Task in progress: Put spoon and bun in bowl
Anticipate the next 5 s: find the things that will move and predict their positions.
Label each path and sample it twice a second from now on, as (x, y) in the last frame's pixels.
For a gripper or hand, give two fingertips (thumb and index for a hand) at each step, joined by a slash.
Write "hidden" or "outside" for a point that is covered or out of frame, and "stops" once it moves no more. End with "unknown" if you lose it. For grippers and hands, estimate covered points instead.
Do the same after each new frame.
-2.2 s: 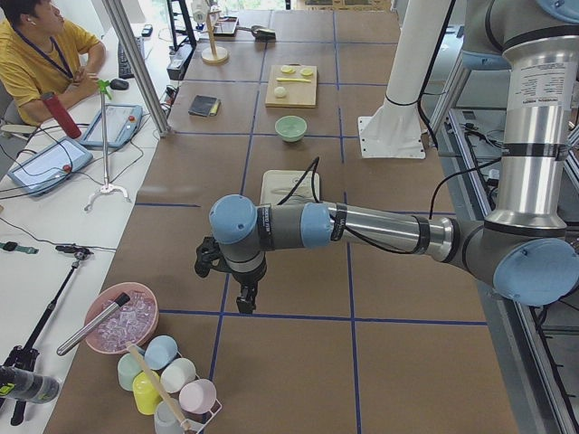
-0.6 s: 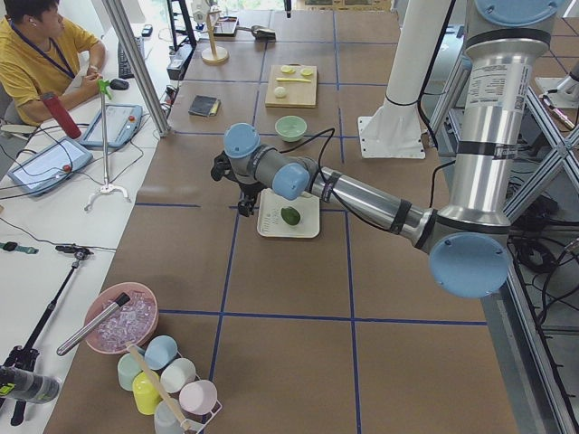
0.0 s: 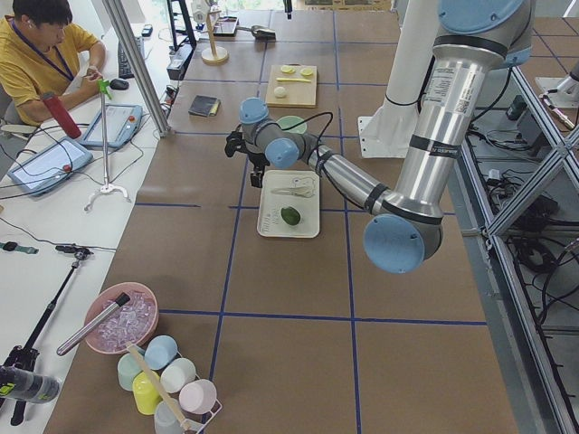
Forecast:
white spoon: (294, 192) (294, 192) (294, 192) (294, 192) (294, 192) (294, 192) (293, 172) (292, 147) (289, 141) (287, 134) hidden
robot's left gripper: (260, 187)/(268, 167) (276, 192)/(281, 176) (282, 194)/(286, 180) (283, 195)/(286, 184) (283, 195)/(286, 186) (283, 194)/(285, 188) (284, 186)/(285, 183) (284, 146)/(284, 143) (282, 126)/(282, 123) (281, 125)/(281, 121) (279, 132)/(279, 122)
robot's right gripper: (291, 19)/(288, 13) (292, 21)/(289, 15) (292, 24)/(290, 18) (293, 24)/(291, 18) (293, 24)/(291, 18) (293, 24)/(291, 18) (293, 24)/(291, 18) (292, 24)/(290, 19) (290, 24)/(288, 18) (288, 30)/(286, 25) (285, 52)/(285, 45)

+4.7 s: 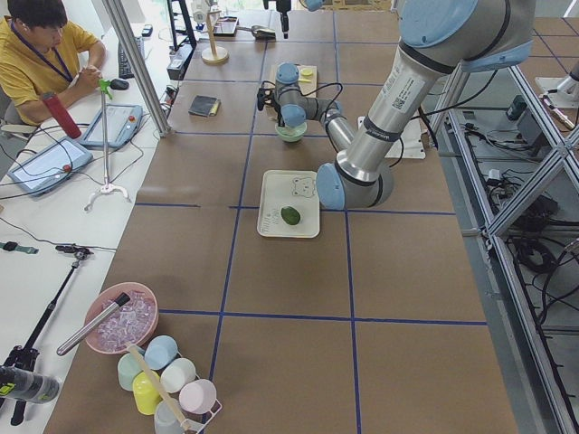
robot's left gripper: (280, 126)/(281, 123) (277, 135)/(278, 123) (273, 140)/(273, 127) (273, 142)/(274, 129) (273, 142)/(274, 129) (273, 143)/(274, 130) (273, 143)/(274, 130) (274, 140)/(275, 127) (266, 151)/(267, 137) (258, 168)/(261, 154) (257, 171)/(261, 156)
robot's right gripper: (287, 38)/(285, 31) (284, 61)/(284, 54) (280, 81)/(281, 73) (281, 91)/(281, 82) (279, 94)/(280, 85) (280, 97)/(281, 88) (279, 98)/(280, 91) (278, 95)/(278, 93) (277, 102)/(278, 100) (284, 114)/(285, 112) (289, 120)/(291, 117)

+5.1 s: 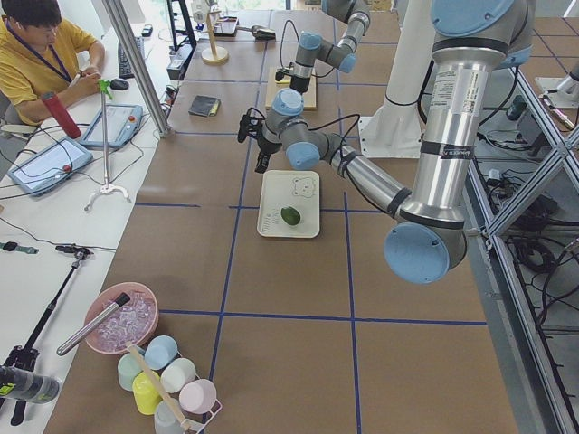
human hand on the right: (86, 70)/(79, 74) (87, 70)/(81, 75) (87, 68)/(82, 74) (88, 67)/(83, 73) (87, 67)/(82, 72) (87, 67)/(81, 71) (88, 68)/(86, 73) (89, 69)/(90, 75) stops
robot's left gripper: (257, 172)/(261, 157) (253, 181)/(259, 166) (232, 219)/(243, 204) (201, 270)/(221, 250) (207, 303)/(229, 277) (221, 302)/(239, 274) (221, 294)/(238, 266) (233, 299)/(248, 270) (245, 300)/(256, 269) stops
robot's right gripper: (289, 121)/(292, 116) (289, 113)/(294, 106) (284, 76)/(287, 69) (288, 42)/(287, 34) (297, 15)/(295, 8) (304, 7)/outside stops

